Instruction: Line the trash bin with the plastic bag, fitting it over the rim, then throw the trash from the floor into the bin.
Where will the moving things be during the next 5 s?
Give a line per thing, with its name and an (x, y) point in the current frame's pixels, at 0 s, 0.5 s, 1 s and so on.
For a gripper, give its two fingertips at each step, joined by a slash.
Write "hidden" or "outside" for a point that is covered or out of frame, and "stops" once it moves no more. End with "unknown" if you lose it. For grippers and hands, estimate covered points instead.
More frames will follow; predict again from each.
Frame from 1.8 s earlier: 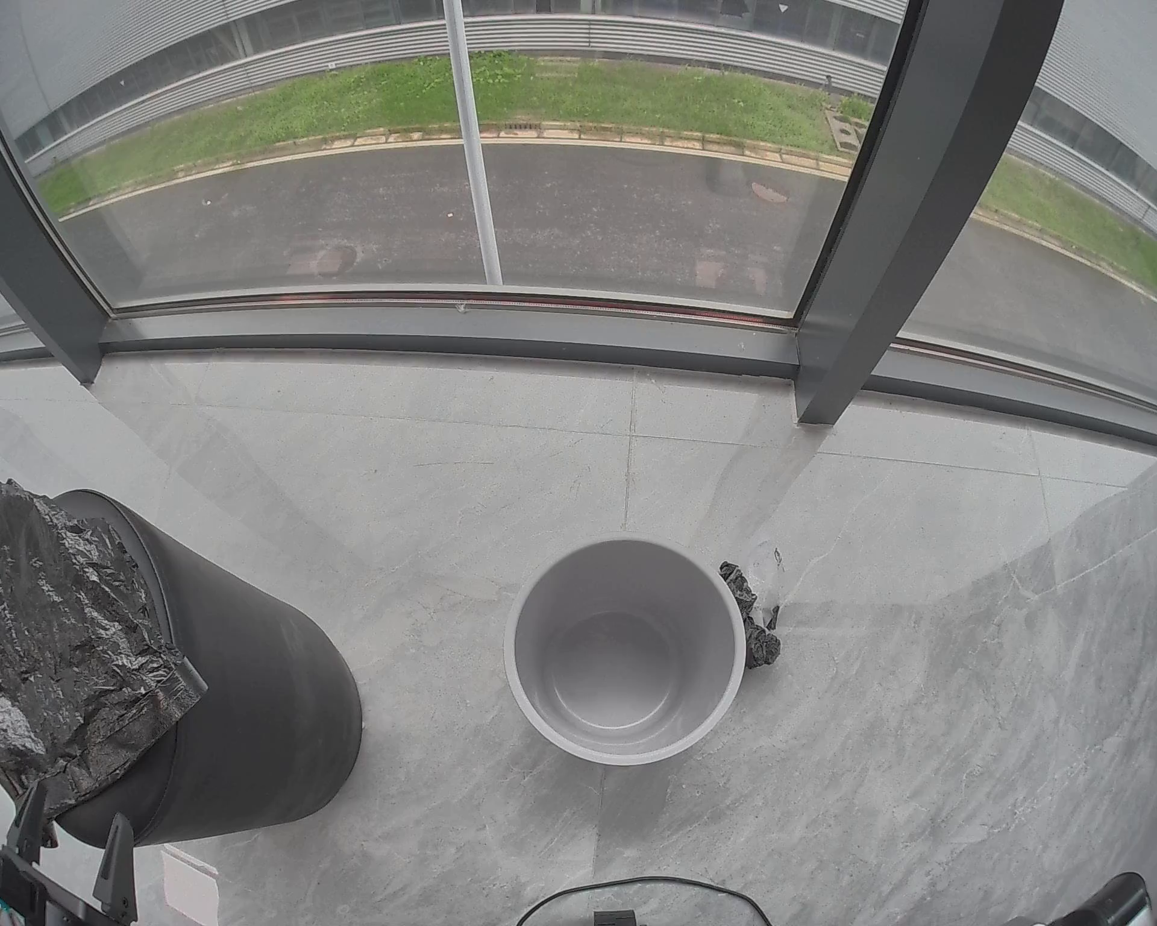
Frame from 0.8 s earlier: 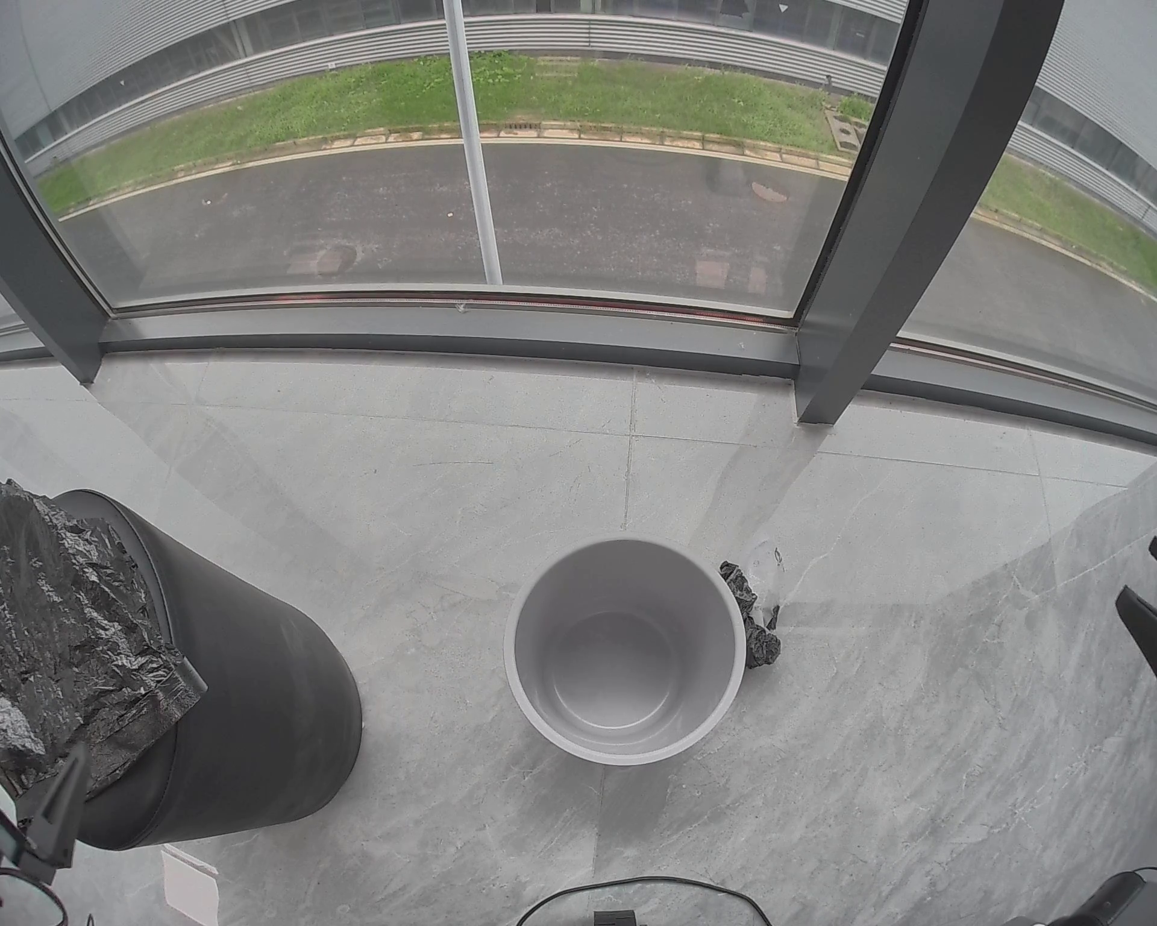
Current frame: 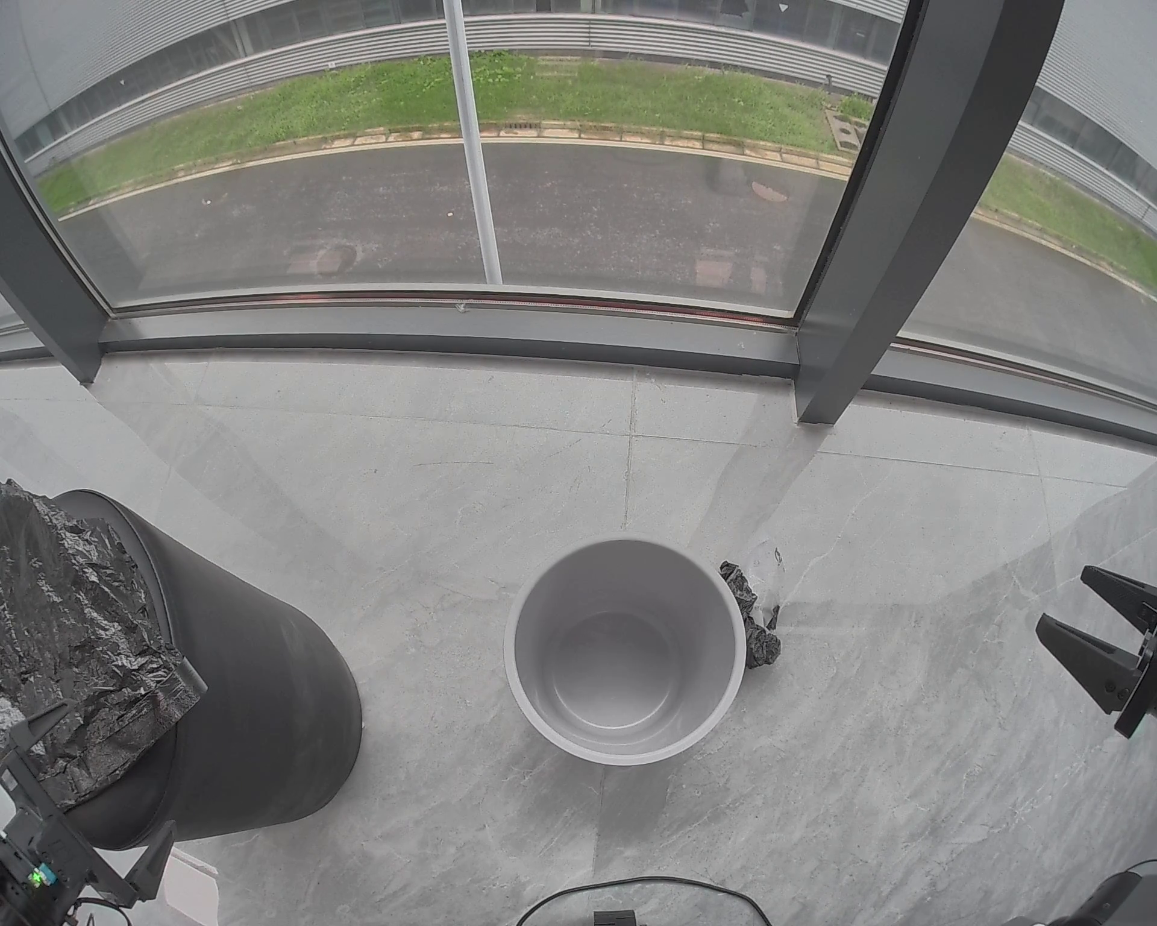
black plastic bag: (76, 651) (76, 651) (76, 651) (75, 649) (73, 645) (71, 643) (66, 639) (59, 630) (60, 603) (93, 540) (244, 394)
robot's left gripper: (79, 707)/(171, 821) (87, 672)/(175, 786) (111, 640)/(191, 748) (114, 610)/(194, 715) (103, 595)/(186, 695) (89, 591)/(176, 690) (85, 588)/(169, 681) (120, 615)/(124, 619) (90, 487)/(94, 487) (91, 269)/(93, 264) (224, 96)/(226, 88)
robot's right gripper: (1048, 621)/(1088, 575) (1039, 629)/(1081, 584) (1038, 631)/(1080, 585) (1039, 630)/(1080, 584) (1040, 630)/(1081, 584) (1040, 630)/(1082, 584) (1040, 630)/(1082, 584) (1041, 630)/(1083, 584) (1050, 592)/(1089, 548) (961, 440)/(1010, 426) (776, 527)/(859, 495)

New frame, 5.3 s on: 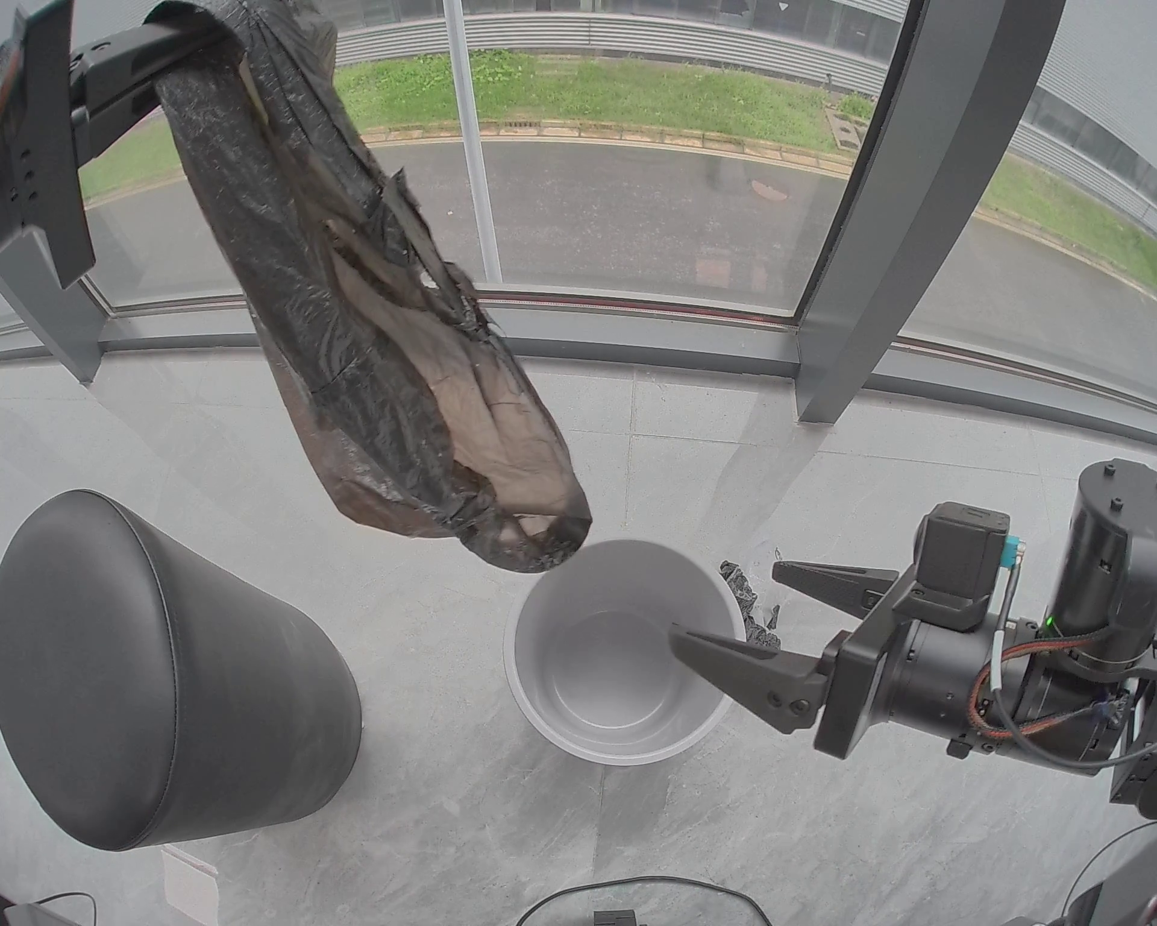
black plastic bag: (380, 307) (331, 253) (363, 273) (373, 277) (359, 273) (347, 282) (341, 300) (389, 443) (517, 678) (562, 704) (625, 730)
robot's left gripper: (259, 19)/(261, 10) outside (284, 23)/(283, 11) (301, 46)/(301, 34) (296, 46)/(295, 35) (292, 47)/(290, 35) (274, 51)/(272, 39) (332, 276)/(331, 264) (393, 802)/(390, 807) outside (522, 882)/(521, 885)
robot's right gripper: (680, 633)/(778, 572) (538, 657)/(653, 592) (427, 659)/(555, 597) (401, 642)/(526, 585) (415, 599)/(541, 547) (426, 605)/(546, 555) (489, 592)/(495, 589) (596, 687)/(601, 684) (734, 761)/(737, 756) (784, 706)/(787, 704) (789, 729)/(792, 728)

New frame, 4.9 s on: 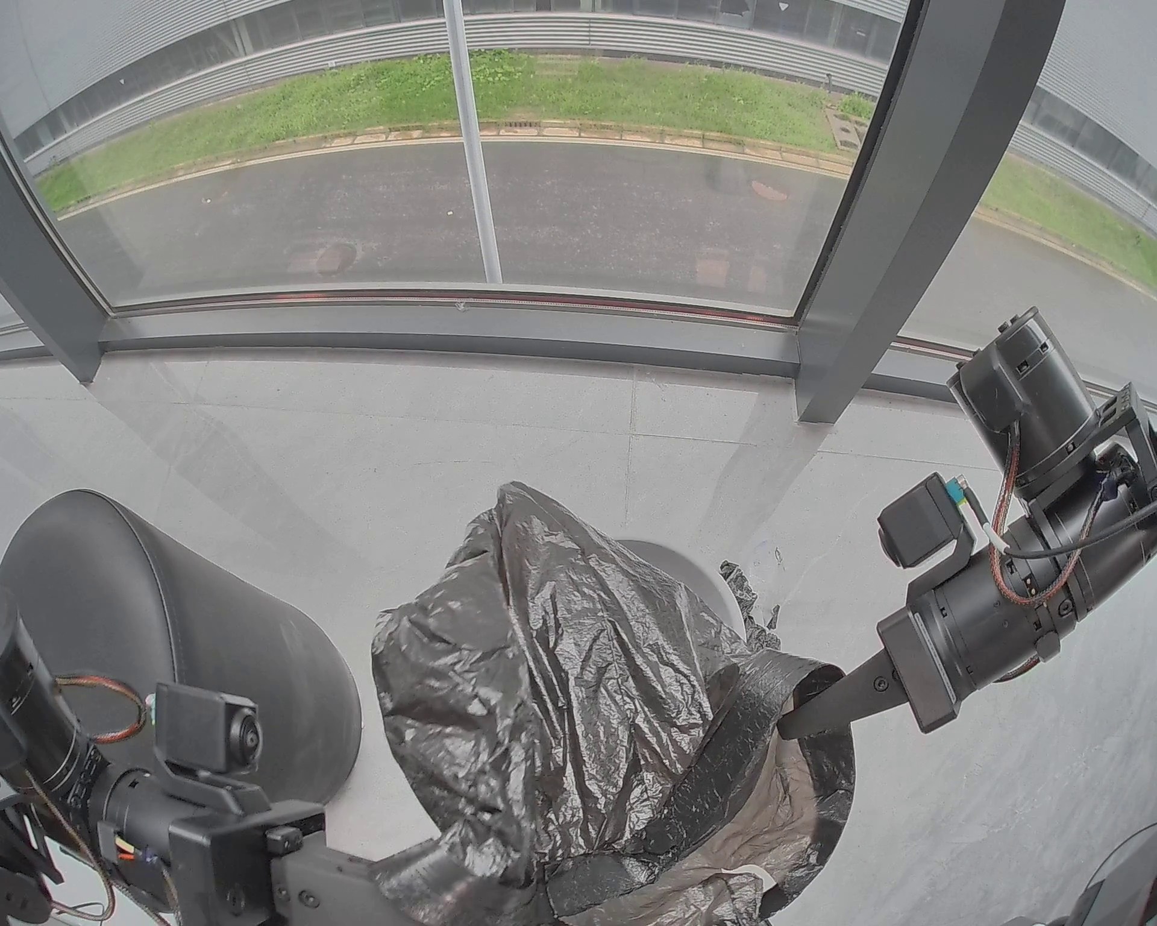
black plastic bag: (606, 732) (701, 720) (710, 748) (694, 743) (661, 714) (628, 686) (613, 671) (594, 662) (589, 664) (588, 670) (592, 676)
robot's left gripper: (499, 918)/(499, 921) (614, 838)/(615, 839) (651, 877)/(652, 877) (655, 834)/(656, 833) (601, 760)/(602, 758) (541, 674)/(541, 672) (533, 652)/(534, 650) (496, 616)/(496, 614) (502, 629)/(503, 627) (506, 641)/(507, 640) (508, 644)/(509, 642)
robot's right gripper: (785, 729)/(788, 727) (830, 757)/(833, 756) (851, 757)/(854, 756) (774, 715)/(778, 715) (706, 678)/(710, 678) (667, 639)/(670, 640) (630, 600)/(633, 600) (620, 606)/(623, 606) (621, 618)/(624, 617) (624, 625)/(627, 625) (632, 625)/(636, 625)

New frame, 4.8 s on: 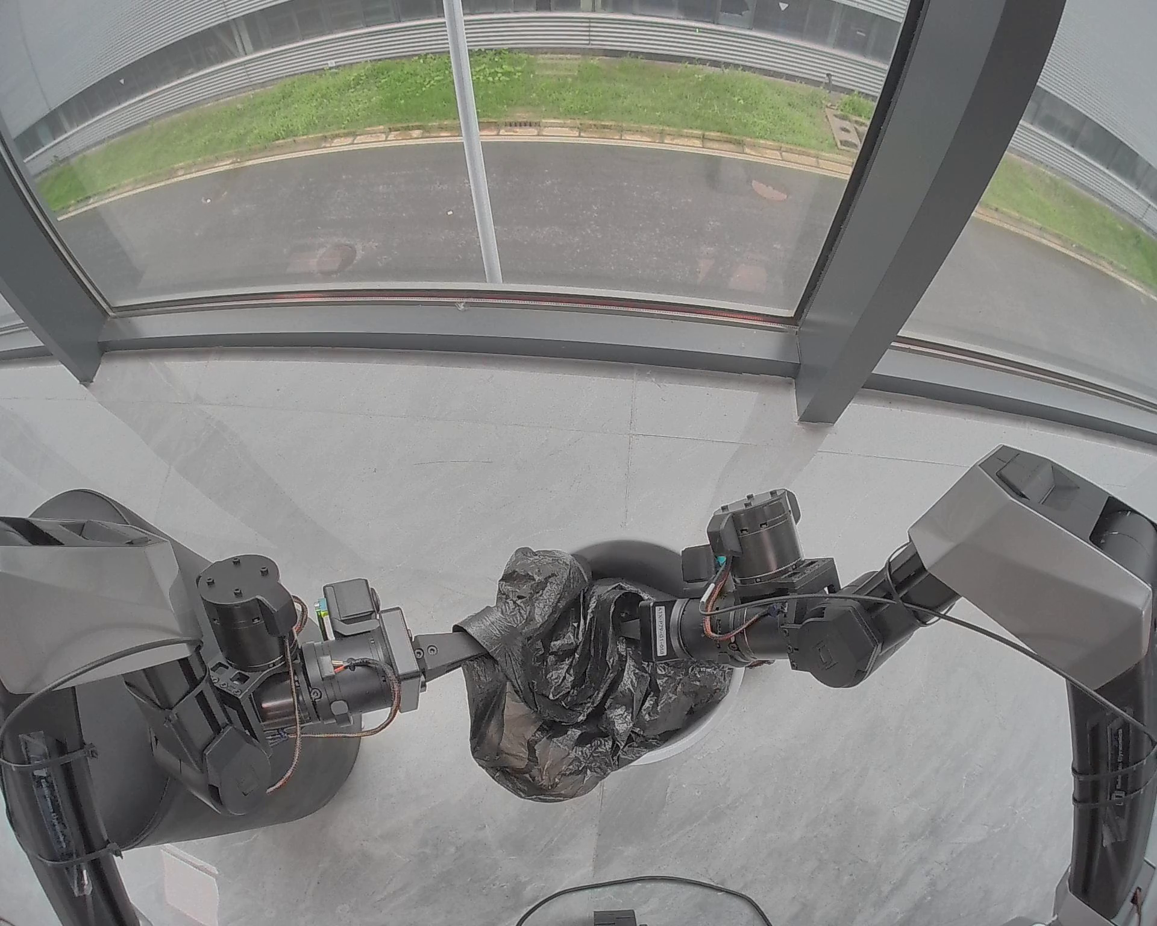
black plastic bag: (588, 673) (598, 681) (613, 686) (622, 685) (627, 682) (622, 678) (617, 674) (612, 671) stops
robot's left gripper: (506, 643)/(507, 641) (519, 652)/(520, 651) (531, 667)/(532, 666) (542, 667)/(543, 665) (544, 663)/(546, 661) (544, 665)/(546, 663) (544, 661)/(545, 660) (546, 644)/(547, 642) stops
robot's right gripper: (626, 629)/(629, 629) (669, 665)/(672, 665) (729, 710)/(733, 709) (743, 698)/(746, 697) (749, 695)/(752, 694) (720, 694)/(781, 678) (701, 649)/(774, 625) (591, 677)/(676, 630) (563, 710)/(644, 656) (562, 741)/(642, 684) (555, 723)/(634, 671)

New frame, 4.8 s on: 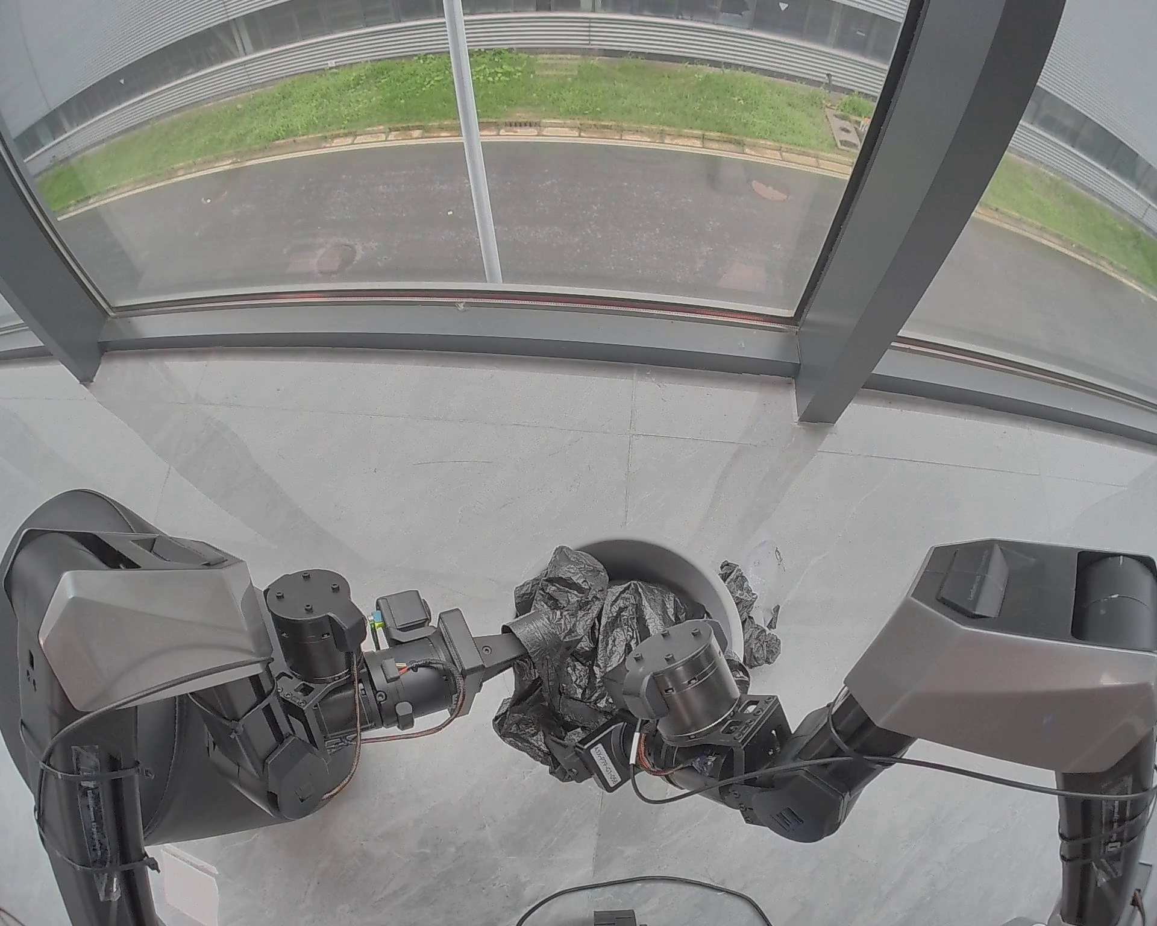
black plastic bag: (607, 673) (610, 666) (612, 658) (615, 651) (616, 651) (617, 653) (618, 657) stops
robot's left gripper: (551, 643)/(552, 641) (553, 643)/(554, 641) (552, 643)/(553, 641) (551, 645)/(552, 643) (544, 646)/(546, 645) (545, 646)/(546, 645) (545, 646)/(547, 645) (545, 645)/(546, 644) (544, 646)/(546, 644) (543, 651)/(545, 649) (531, 717)/(533, 717)
robot's right gripper: (555, 738)/(635, 682) (568, 699)/(635, 658) (609, 674)/(613, 671) (658, 631)/(663, 628) (667, 622)/(672, 619) (646, 651)/(672, 636) (602, 681)/(691, 630) (609, 656)/(696, 611) (659, 631)/(666, 627) (659, 620)/(663, 618) (666, 569)/(670, 567)

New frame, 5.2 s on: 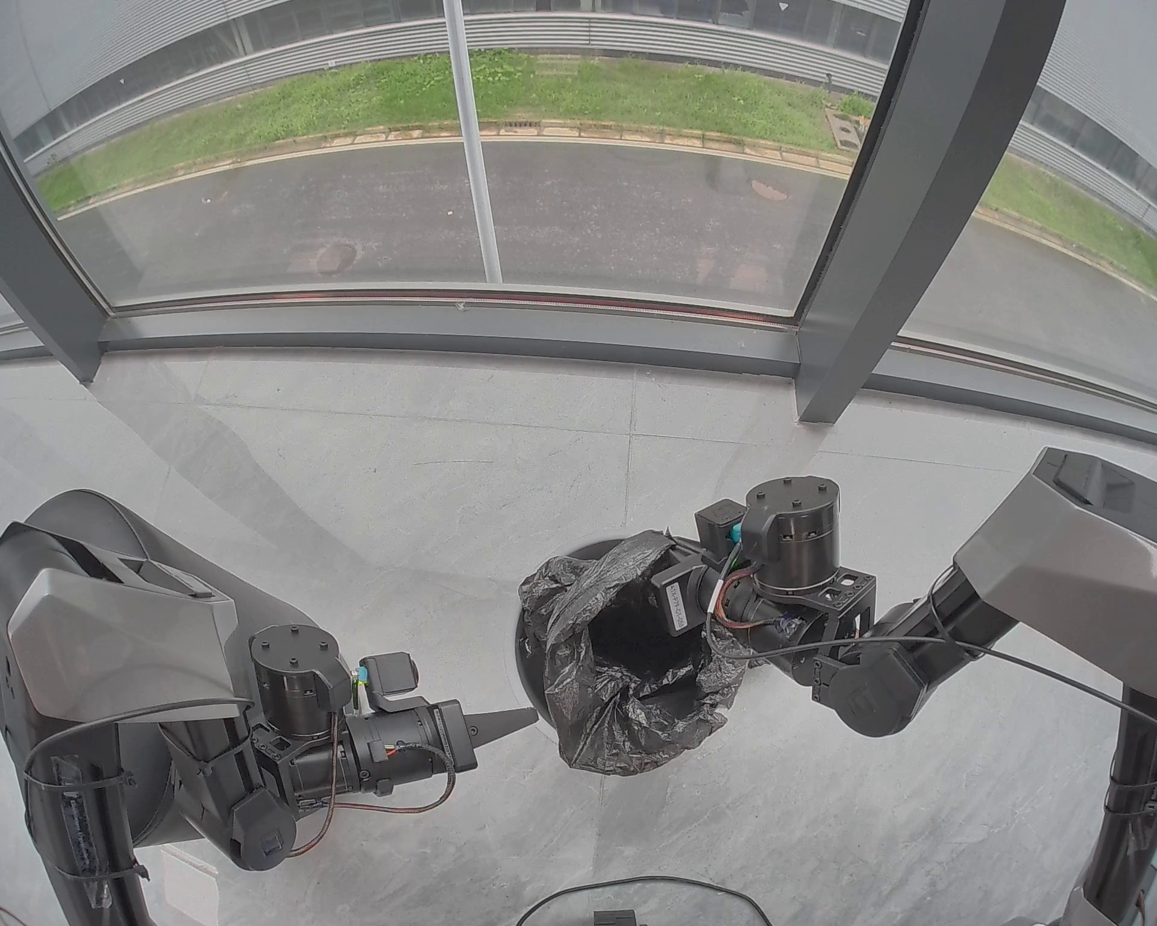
black plastic bag: (631, 653) (634, 638) (636, 631) (636, 631) (636, 631) (636, 631) (636, 631) (637, 630) (635, 628) stops
robot's left gripper: (533, 720)/(535, 719) (526, 710)/(528, 709) (565, 667)/(567, 666) (562, 666)/(565, 667) (510, 665)/(612, 700) (529, 661)/(631, 699) (545, 661)/(641, 694) (591, 688)/(596, 689) (542, 668)/(546, 670) (514, 653)/(518, 654) (501, 651)/(505, 652)
robot's right gripper: (669, 547)/(673, 545) (656, 497)/(660, 495) (639, 477)/(643, 475) (637, 480)/(641, 479) (637, 481)/(641, 479) (637, 482)/(641, 480) (638, 485)/(642, 483) (638, 478)/(642, 476) (639, 472)/(643, 470) stops

